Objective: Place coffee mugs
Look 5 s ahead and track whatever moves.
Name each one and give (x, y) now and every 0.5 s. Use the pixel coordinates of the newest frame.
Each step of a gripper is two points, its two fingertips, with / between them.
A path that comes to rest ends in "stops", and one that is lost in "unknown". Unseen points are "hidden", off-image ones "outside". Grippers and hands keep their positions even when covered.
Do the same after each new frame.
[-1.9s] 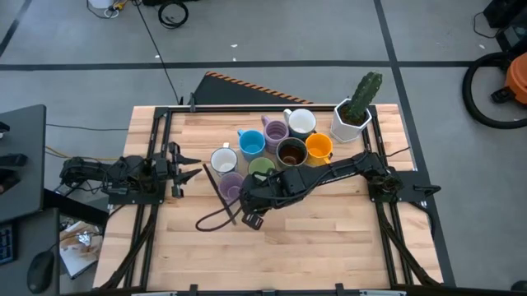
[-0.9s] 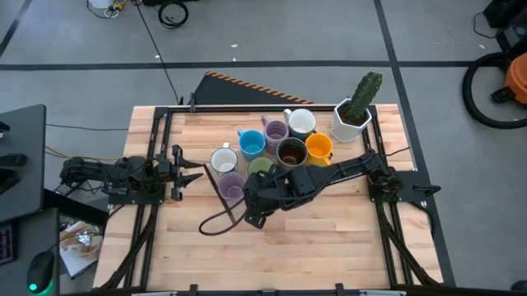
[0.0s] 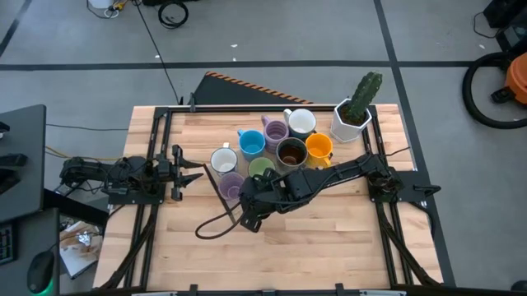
robot's right gripper: (245, 206)/(251, 193) (241, 211)/(247, 197) (244, 208)/(250, 194) (263, 195)/(269, 181) (268, 190)/(271, 178) (261, 198)/(262, 187) (277, 179)/(279, 167) (323, 134)/(326, 122) (346, 131)/(348, 121) (351, 139)/(352, 130) (346, 146)/(347, 140)

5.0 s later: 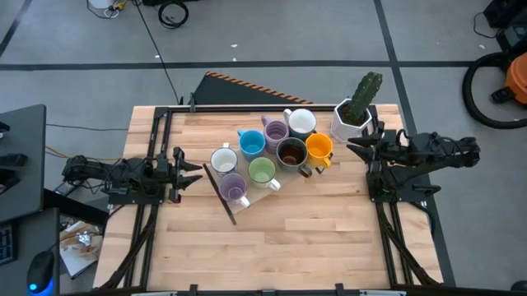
robot's right gripper: (346, 146)/(347, 140) (340, 150)/(340, 147) (336, 155)/(336, 152) (336, 168)/(335, 165) (334, 179)/(333, 176) stops

